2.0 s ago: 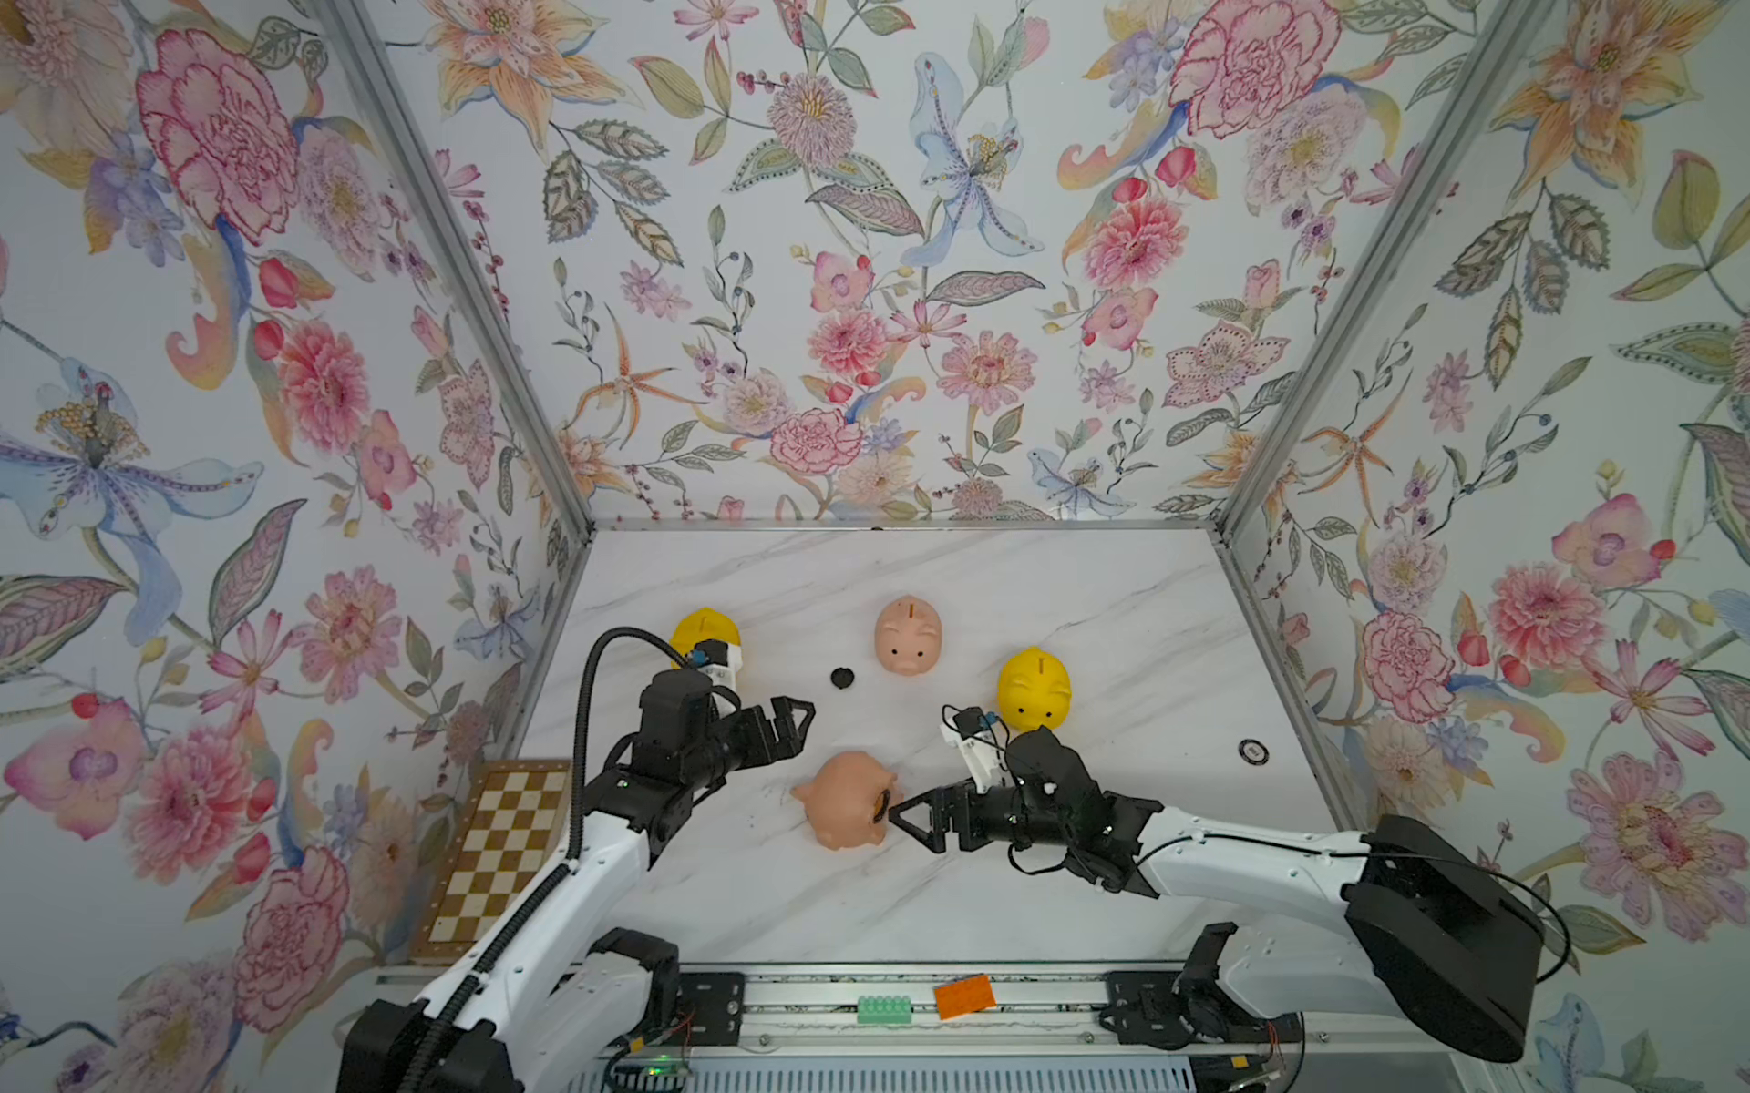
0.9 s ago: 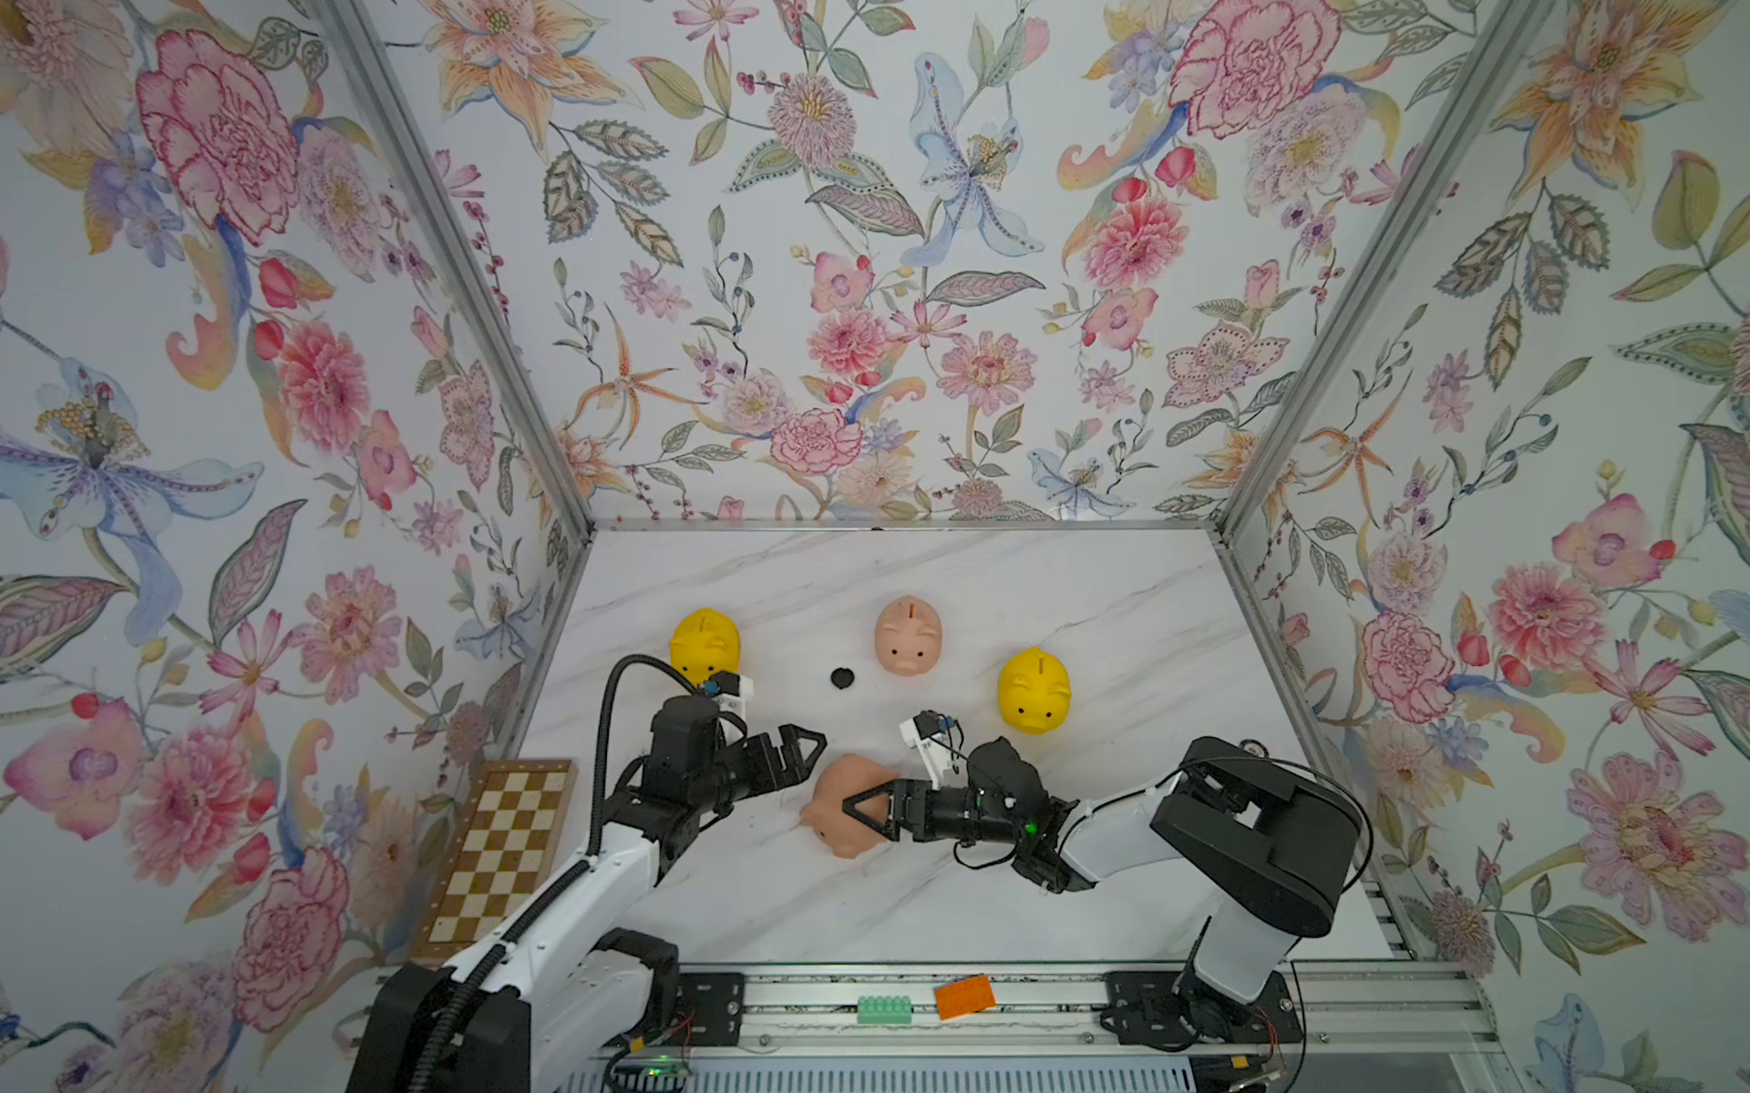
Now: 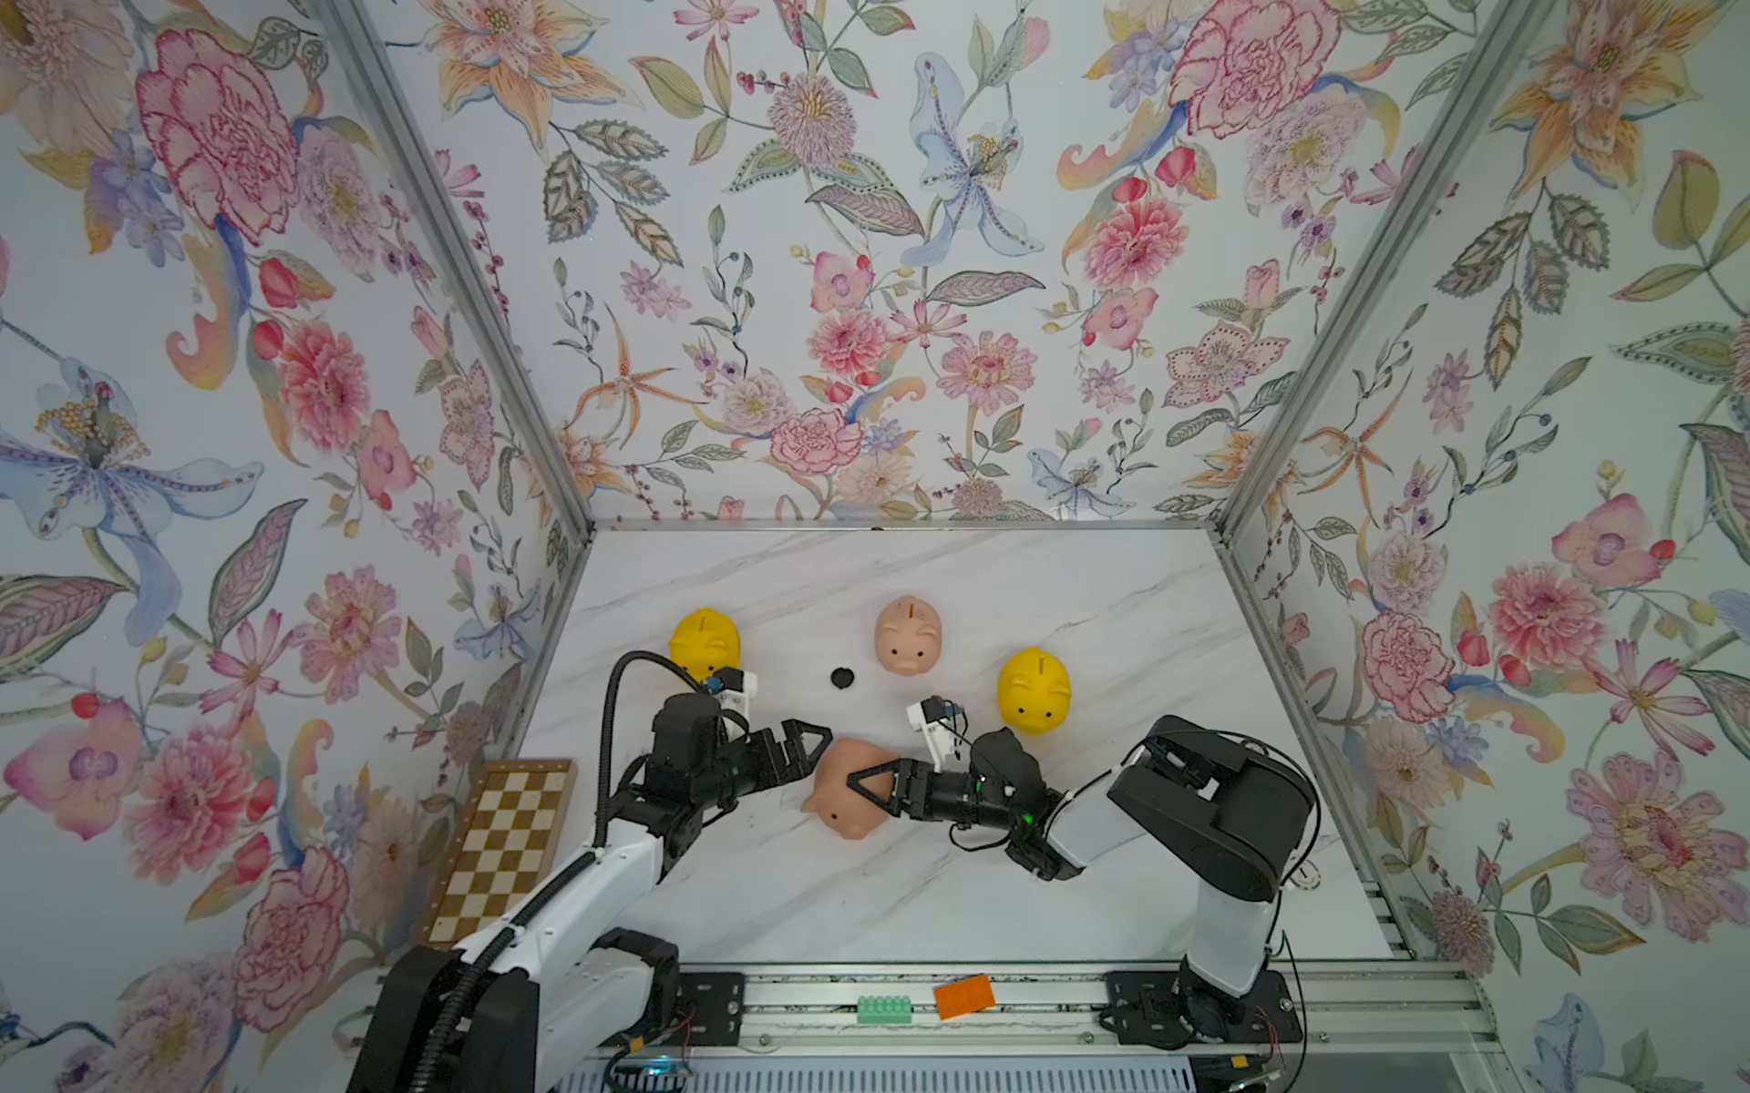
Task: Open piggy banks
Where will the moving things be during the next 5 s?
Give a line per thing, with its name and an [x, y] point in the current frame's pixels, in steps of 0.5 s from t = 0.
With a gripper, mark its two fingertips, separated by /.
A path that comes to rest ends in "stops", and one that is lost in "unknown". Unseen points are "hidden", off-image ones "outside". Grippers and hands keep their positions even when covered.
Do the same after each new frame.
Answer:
pink piggy bank: [856, 787] [867, 765] [869, 757] [872, 754] [875, 752] [875, 745] [859, 706] [809, 685] [783, 661] [790, 651] [796, 653]
robot's left gripper: [783, 749]/[830, 734] [800, 761]/[841, 745] [811, 766]/[843, 751] [832, 771]/[849, 756] [834, 768]/[851, 754] [832, 760]/[853, 747] [816, 715]/[852, 711] [762, 681]/[815, 679] [745, 655]/[801, 657] [758, 642]/[814, 650] [762, 644]/[823, 654]
robot's right gripper: [850, 780]/[870, 784] [865, 754]/[881, 760] [869, 748]/[884, 756] [870, 747]/[884, 754] [871, 744]/[886, 752] [877, 746]/[891, 754] [898, 730]/[912, 736] [909, 703]/[959, 695] [951, 709]/[1013, 697] [962, 712]/[1025, 699] [965, 716]/[1027, 702]

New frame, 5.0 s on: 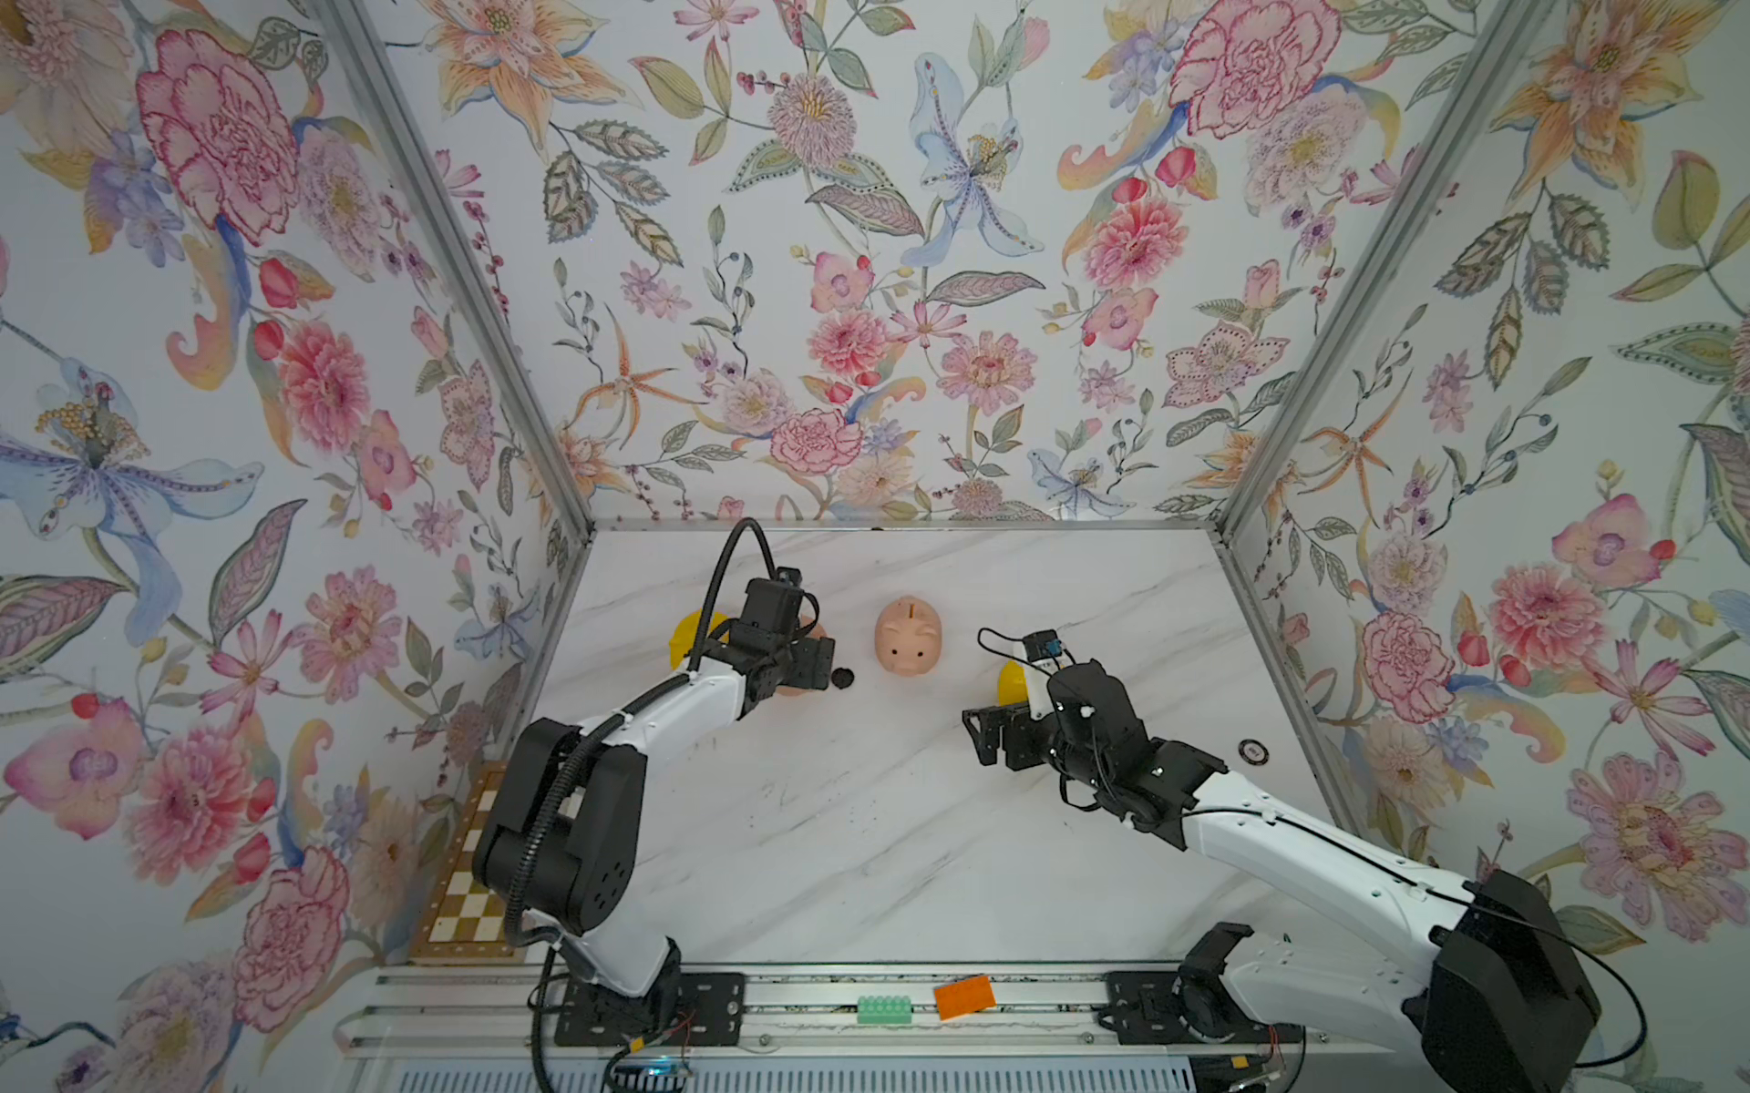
pink piggy bank: [908, 637] [908, 637] [908, 637] [908, 637] [908, 637] [908, 637] [901, 641] [895, 695] [887, 759] [873, 774] [859, 768]
robot's left gripper: [762, 644]/[823, 654] [781, 627]/[845, 642] [860, 604]/[922, 626] [881, 607]/[940, 628] [878, 610]/[938, 629] [884, 619]/[938, 637] [883, 621]/[934, 638] [867, 669]/[919, 685] [846, 755]/[893, 767] [840, 769]/[881, 775] [815, 760]/[862, 761]
robot's right gripper: [965, 716]/[1027, 702] [954, 714]/[1014, 702] [985, 694]/[1045, 692] [1019, 708]/[1079, 709] [1015, 711]/[1075, 712] [1017, 712]/[1076, 713] [1012, 716]/[1070, 715] [983, 721]/[1029, 713] [945, 740]/[980, 725] [915, 746]/[950, 732] [900, 744]/[935, 730]

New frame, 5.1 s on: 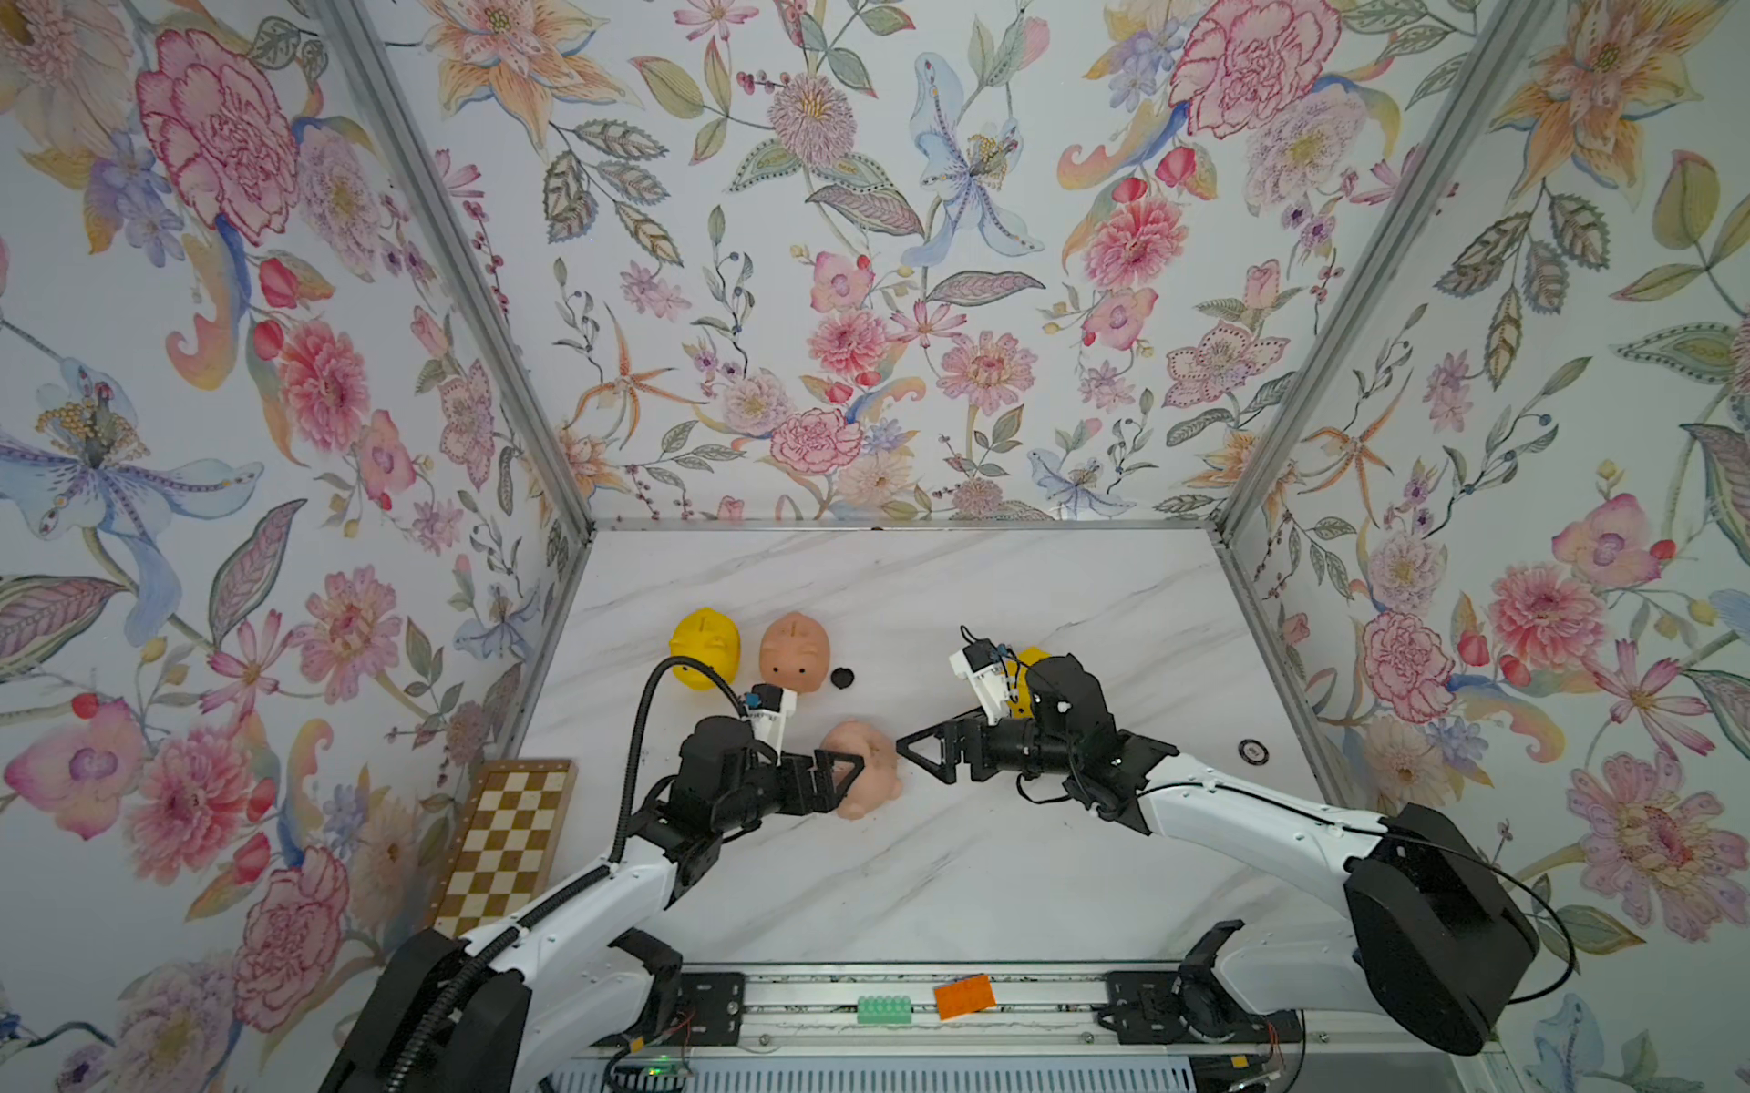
robot's left gripper: [813, 760]/[861, 761] [803, 763]/[852, 761] [794, 752]/[847, 751] [787, 734]/[844, 730] [787, 735]/[848, 734] [803, 751]/[862, 753] [819, 757]/[874, 758] [826, 749]/[873, 750] [825, 744]/[872, 747] stops
robot's right gripper: [898, 746]/[933, 732] [892, 755]/[927, 741] [886, 761]/[924, 747] [886, 766]/[926, 752] [894, 771]/[936, 758] stops

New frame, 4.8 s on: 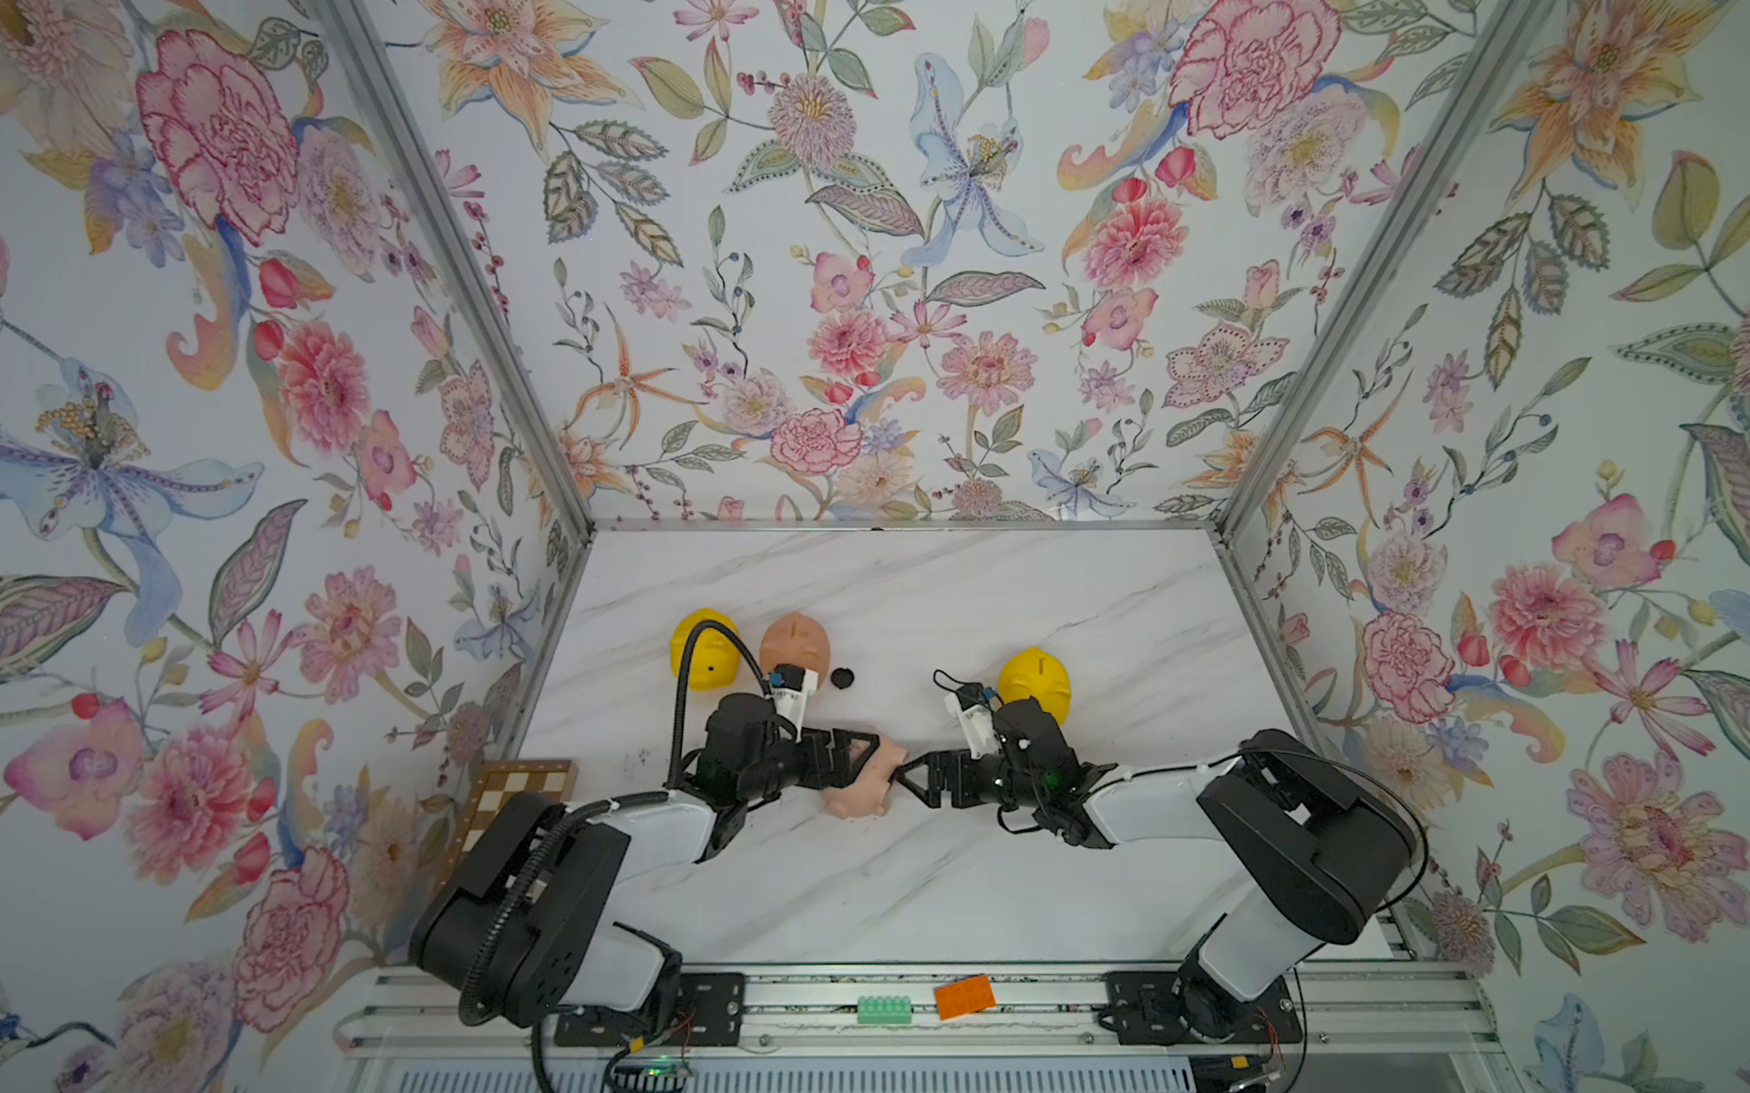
robot's right gripper: [898, 774]/[938, 769] [889, 765]/[929, 760] [892, 761]/[925, 756] [885, 762]/[905, 760] [886, 750]/[908, 757] [893, 747]/[909, 762] [879, 753]/[889, 768] [875, 758]/[883, 772] [872, 759]/[878, 772] [869, 759]/[871, 765] [864, 756]/[865, 758]

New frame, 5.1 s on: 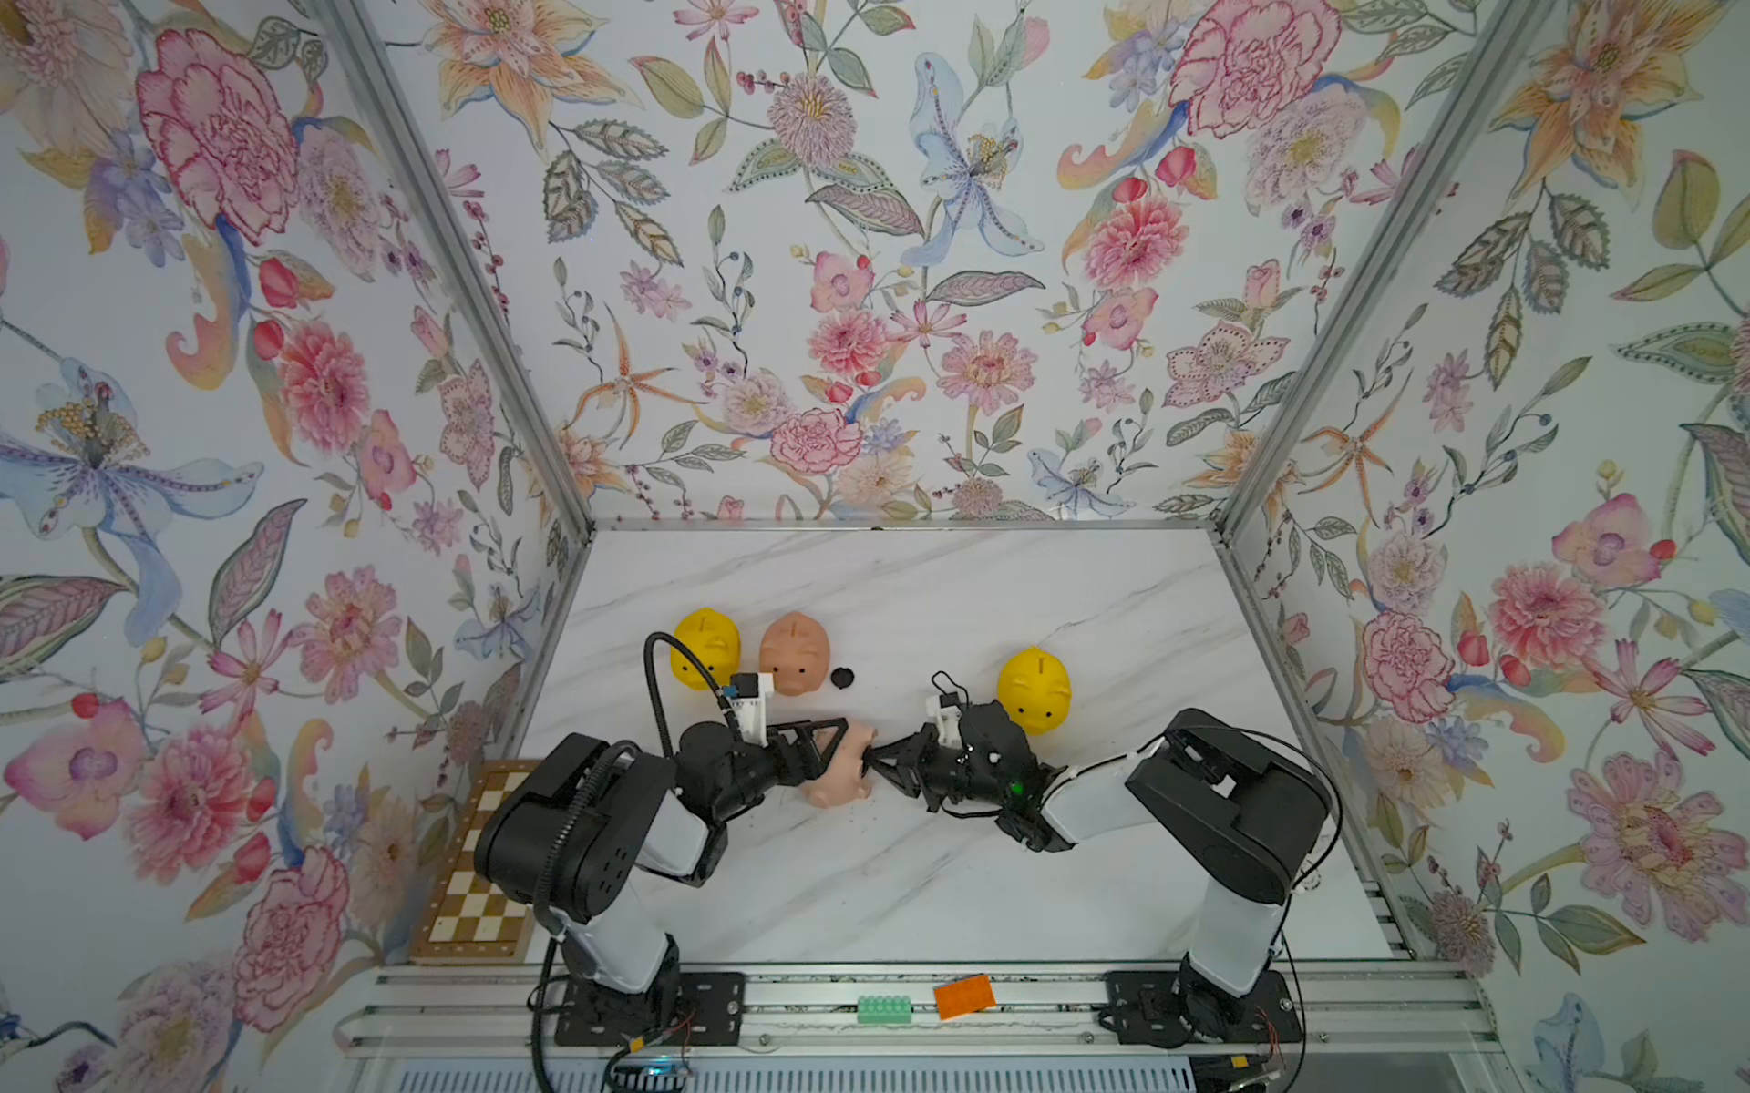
robot's right gripper: [864, 756]/[864, 757] [867, 758]/[868, 759] [896, 748]/[914, 753] [915, 775]/[938, 769] [936, 795]/[956, 777] [944, 796]/[963, 775] [899, 793]/[914, 769] [877, 783]/[889, 765] [870, 768]/[879, 755] stops

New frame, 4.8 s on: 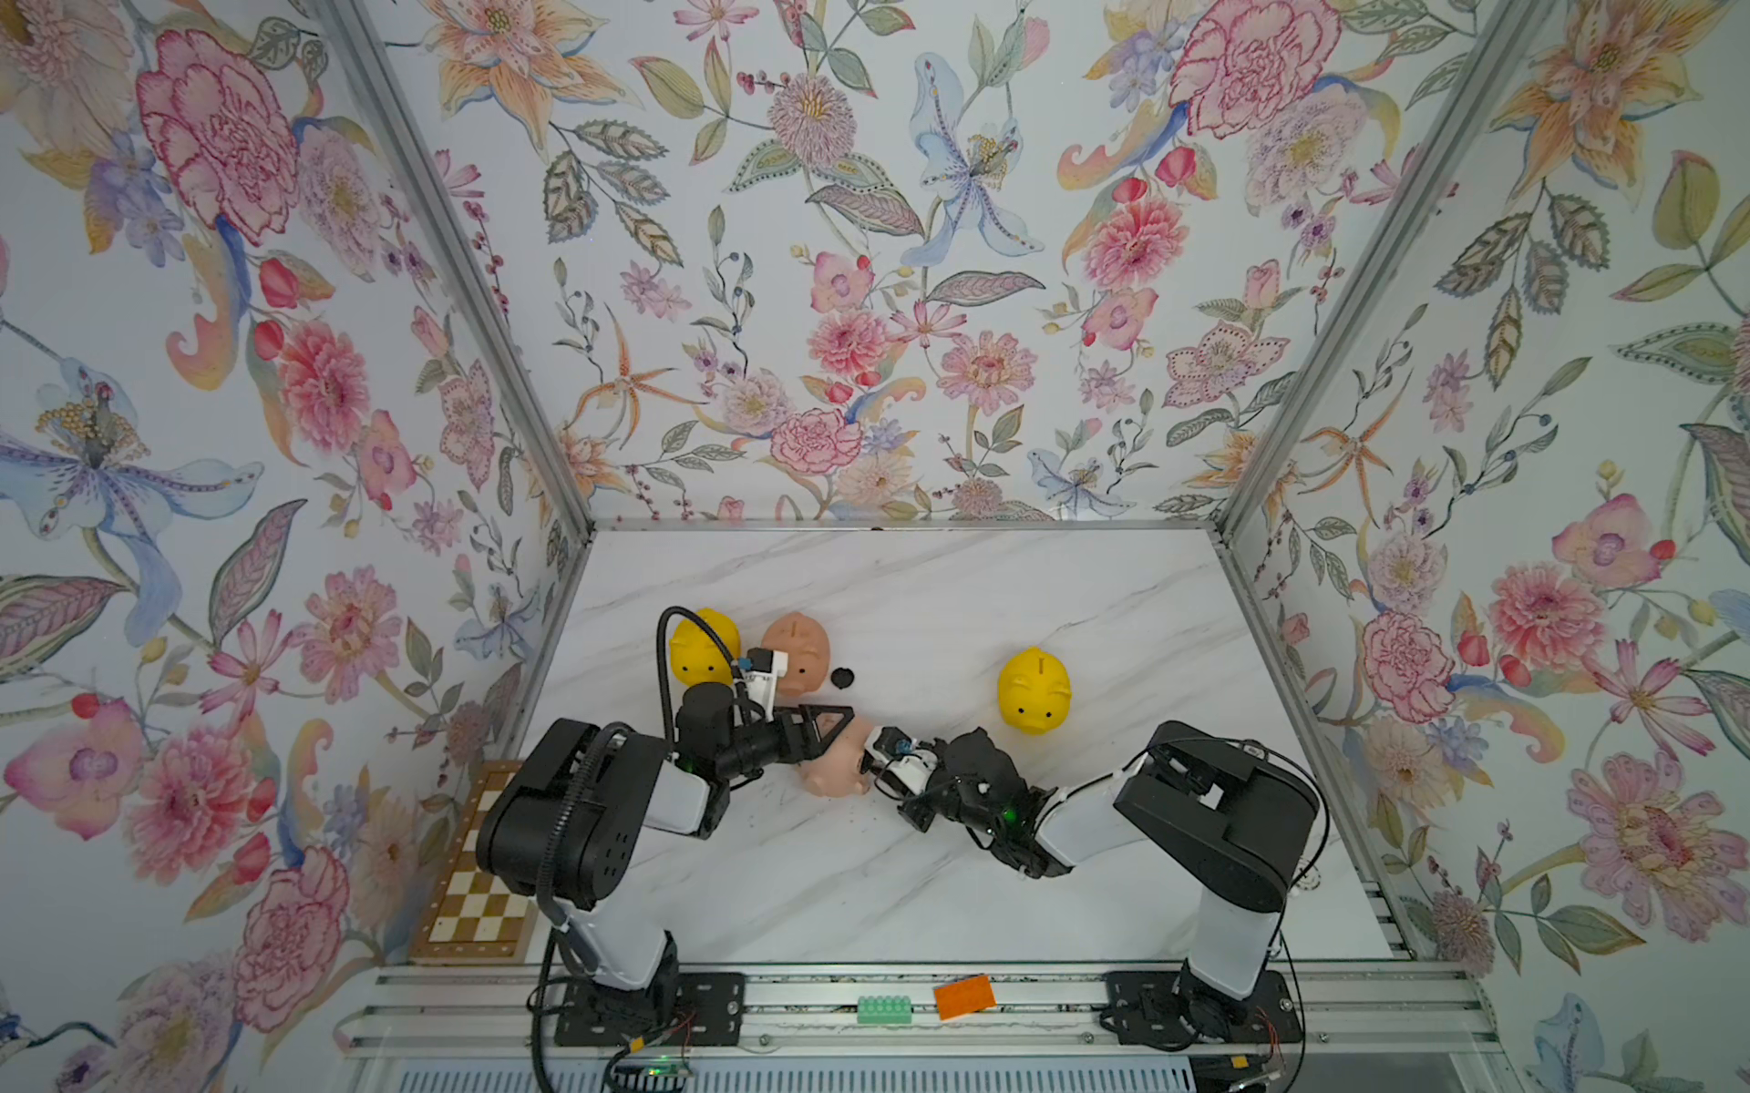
robot's right gripper: [870, 769]/[876, 758] [864, 770]/[869, 760] [864, 762]/[870, 752] [863, 761]/[867, 754] [863, 756]/[864, 754] [861, 753]/[862, 751] [862, 752]/[862, 750] [861, 767]/[873, 737] [885, 777]/[904, 736] [873, 730]/[885, 734] [881, 749]/[883, 760]

